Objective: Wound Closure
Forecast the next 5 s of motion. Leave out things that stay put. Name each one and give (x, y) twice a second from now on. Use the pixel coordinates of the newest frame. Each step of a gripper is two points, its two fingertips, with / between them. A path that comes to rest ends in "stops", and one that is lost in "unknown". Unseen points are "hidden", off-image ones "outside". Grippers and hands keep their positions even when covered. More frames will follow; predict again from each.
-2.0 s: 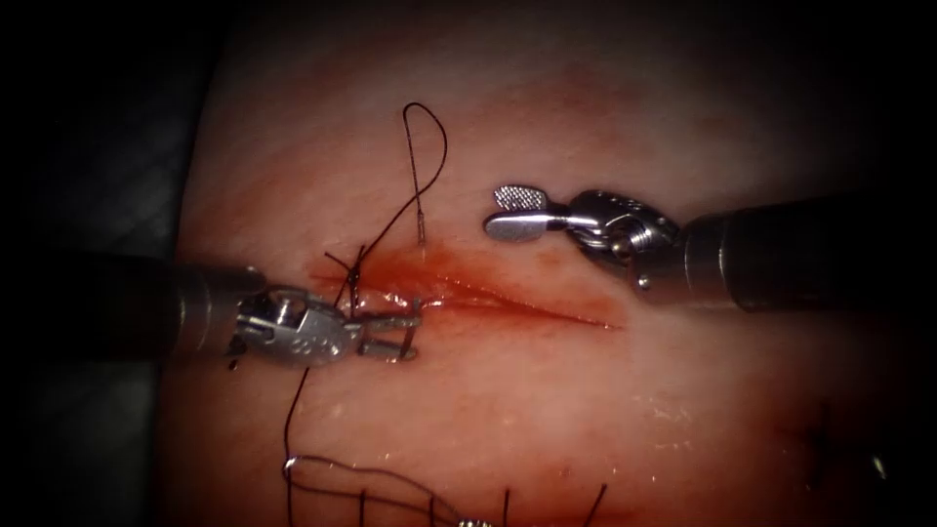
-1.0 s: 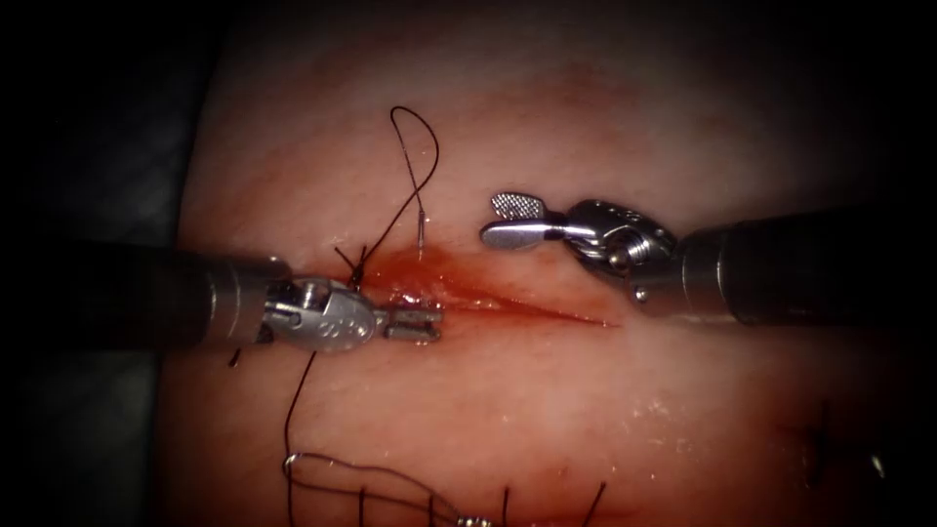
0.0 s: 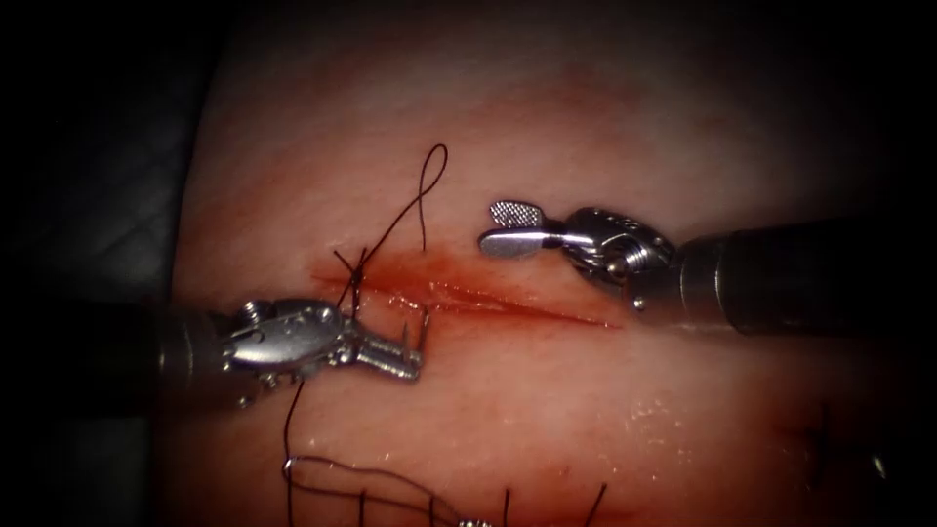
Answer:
curved suture needle: (417, 335) (414, 322) (408, 190) (395, 126) (400, 210) (406, 281) (412, 298) (412, 304) (413, 313) (436, 304) (476, 281)
left gripper: (420, 360)/(416, 376) (414, 344)/(410, 367) (404, 236)/(398, 263) (413, 164)/(413, 193) (424, 260)/(423, 284) (434, 339)/(432, 357) (438, 348)/(434, 366) (440, 355)/(436, 372) (439, 362)/(435, 379) (426, 343)/(423, 361) (406, 306)/(406, 326)
right gripper: (489, 211)/(479, 242) (490, 211)/(483, 243) (499, 231)/(489, 258) (496, 233)/(488, 258) (486, 238)/(479, 262) (469, 246)/(463, 270) (430, 266)/(424, 290) (398, 278)/(391, 300) (380, 295)/(374, 308) (402, 283)/(398, 291) (444, 249)/(441, 258)

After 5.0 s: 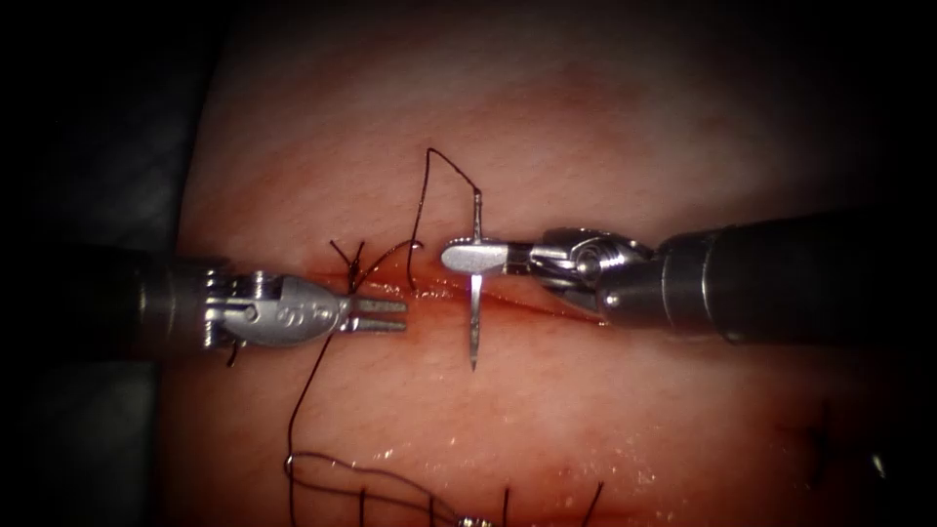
curved suture needle: (476, 281) (470, 302) (464, 297) (436, 267) (432, 257) (432, 261) (429, 270) (427, 268) (421, 262) (418, 255) (417, 249)
left gripper: (406, 306)/(406, 326) (403, 290)/(401, 297) (408, 296)/(403, 302) (407, 296)/(400, 305) (405, 293)/(395, 308) (403, 288)/(395, 309) (396, 287)/(397, 309) (397, 328)/(401, 348) (406, 364)/(408, 381) (404, 356)/(405, 369) (404, 354)/(404, 367)
right gripper: (444, 249)/(441, 258) (438, 265)/(435, 274) (433, 259)/(430, 268) (411, 213)/(406, 229) (416, 194)/(408, 212) (421, 195)/(411, 214) (415, 214)/(405, 231) (415, 212)/(404, 229) (405, 204)/(397, 219) (398, 201)/(391, 213) (394, 202)/(390, 213)

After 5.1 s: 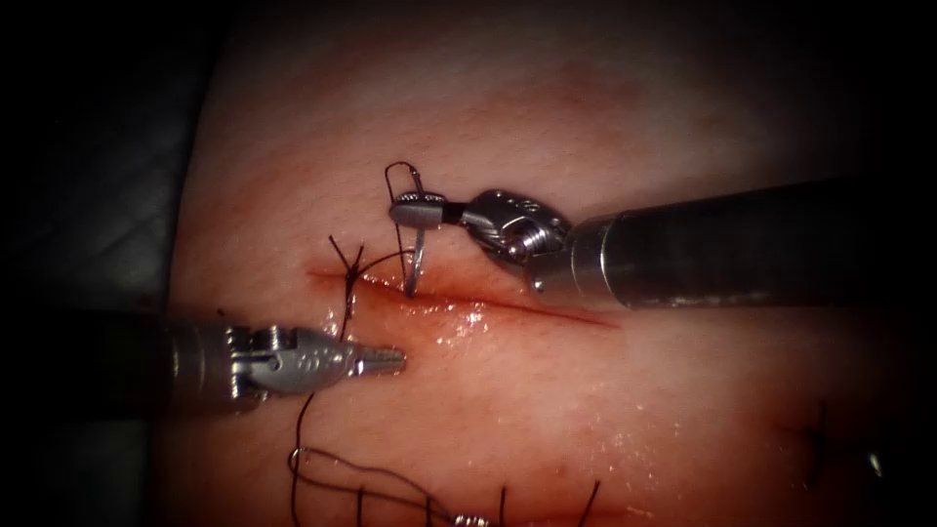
curved suture needle: (417, 247) (411, 252) (408, 261) (401, 277) (392, 292) (390, 309) (388, 336) (404, 305) (416, 271) (418, 277) (421, 297)
black suture thread: (344, 341) (343, 344) (342, 348) (340, 356) (337, 362) (337, 369) (338, 378) (343, 359) (341, 353) (342, 354) (345, 361)
left gripper: (404, 354)/(404, 367) (395, 357)/(395, 370) (395, 364)/(395, 377) (391, 374)/(391, 386) (379, 380)/(379, 391) (372, 381)/(373, 392) (371, 370)/(371, 384) (378, 345)/(377, 371) (404, 300)/(400, 334) (433, 304)/(431, 329) (446, 317)/(443, 336)
right gripper: (394, 202)/(389, 214) (387, 211)/(382, 221) (382, 224)/(378, 234) (375, 240)/(371, 249) (365, 255)/(361, 264) (362, 273)/(358, 282) (362, 306)/(357, 319) (400, 265)/(392, 293) (473, 214)/(468, 241) (473, 229)/(468, 257) (467, 239)/(463, 263)

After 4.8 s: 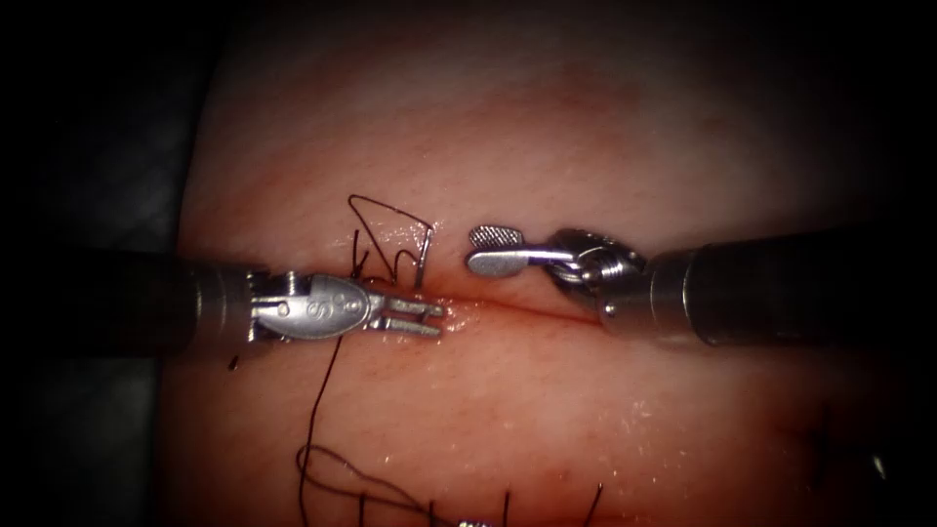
curved suture needle: (420, 285) (423, 313) (406, 348) (367, 371) (336, 310) (287, 303) (283, 331) (287, 340) (325, 403) (248, 411) (184, 406)
black suture thread: (344, 356) (346, 369) (348, 382) (349, 388) (344, 379) (339, 377) (338, 380) (340, 381) (362, 384) (344, 402) (328, 409)
left gripper: (445, 310)/(442, 332) (447, 326)/(444, 343) (431, 352)/(426, 367) (394, 387)/(384, 410) (351, 370)/(343, 401) (292, 382)/(288, 417) (295, 419)/(294, 451) (302, 427)/(302, 457) (346, 479)/(344, 505) (271, 491)/(270, 518) (208, 488)/(207, 516)
right gripper: (470, 234)/(466, 263) (463, 246)/(458, 263) (462, 245)/(458, 263) (461, 244)/(457, 264) (460, 257)/(456, 279) (442, 270)/(427, 322) (406, 268)/(387, 330) (400, 288)/(394, 299) (410, 410)/(404, 420) (407, 419)/(400, 477) (411, 381)/(406, 466)

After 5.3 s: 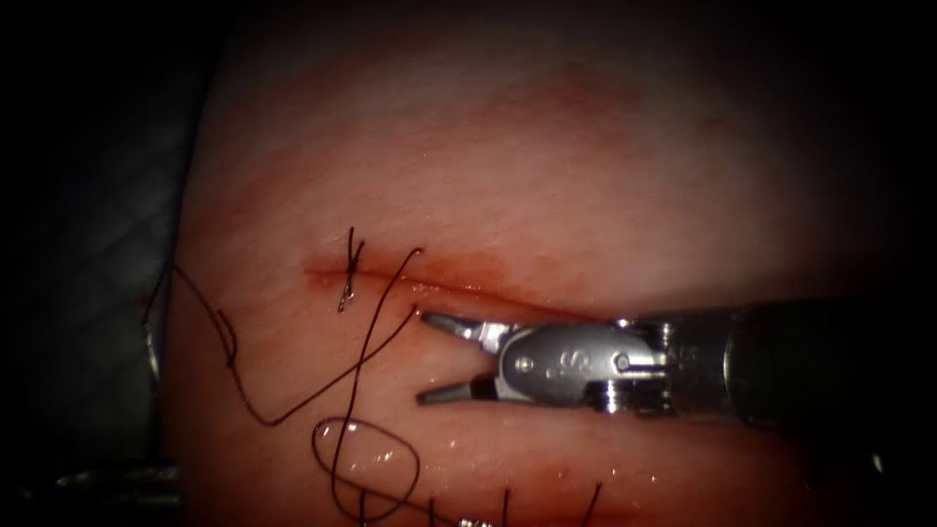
curved suture needle: (157, 392) (160, 393) (176, 396) (190, 400) (182, 401) (123, 378) (131, 377) (135, 380) (135, 377) (131, 370) (130, 367)
black suture thread: (319, 404) (320, 400) (326, 400) (331, 408) (329, 414) (306, 408) (308, 406) (311, 405) (312, 409) (343, 421) (362, 427)
left gripper: (179, 471)/(179, 502) (183, 472)/(184, 501) (200, 472)/(202, 502) (215, 477)/(217, 505) (207, 478)/(208, 506) (144, 445)/(145, 473) (154, 447)/(156, 475) (159, 452)/(161, 479) (159, 449)/(160, 477) (156, 440)/(157, 468) (154, 434)/(156, 462)
right gripper: (420, 315)/(417, 398) (401, 295)/(398, 343) (420, 342)/(418, 352) (454, 397)/(449, 407) outside (466, 433)/(472, 504) (425, 315)/(430, 391) (408, 299)/(409, 331) (423, 343)/(421, 355) outside outside

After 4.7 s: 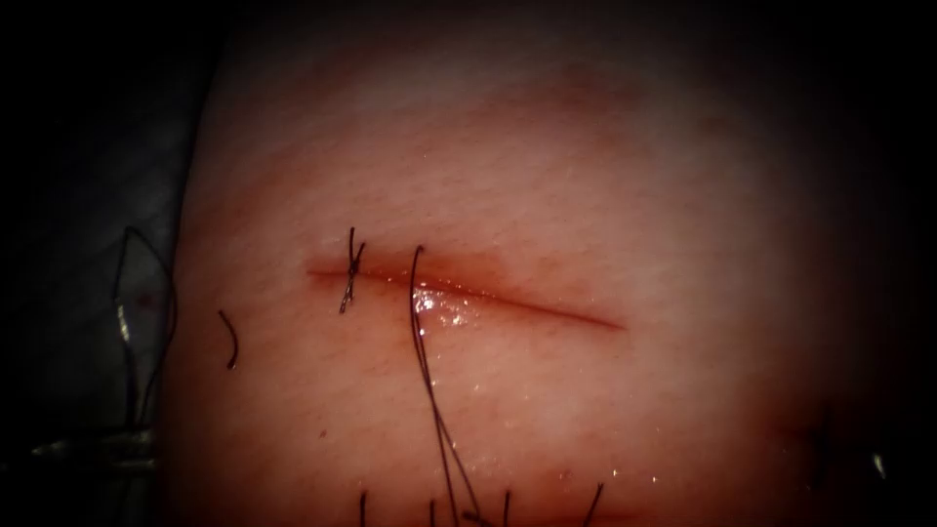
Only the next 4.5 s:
curved suture needle: (129, 367) (131, 366) (132, 365) (116, 359) hidden hidden hidden (99, 304) (103, 311) (105, 313)
black suture thread: (365, 426) (360, 427) (367, 429) (372, 437) (396, 429) (364, 434) (366, 423) (369, 410) (374, 406) (380, 401)
left gripper: (154, 436)/(155, 464) (155, 433)/(156, 461) (155, 432)/(157, 459) (138, 425)/(139, 452) outside outside (78, 346)/(85, 377) (123, 356)/(131, 382) (128, 362)/(135, 389) (130, 365)/(137, 392)
right gripper: outside outside (524, 385)/(531, 467) (558, 415)/(566, 499) (668, 511)/(676, 525) outside (512, 305)/(509, 391) (437, 264)/(433, 341) (412, 284)/(410, 352) (401, 305)/(401, 347)

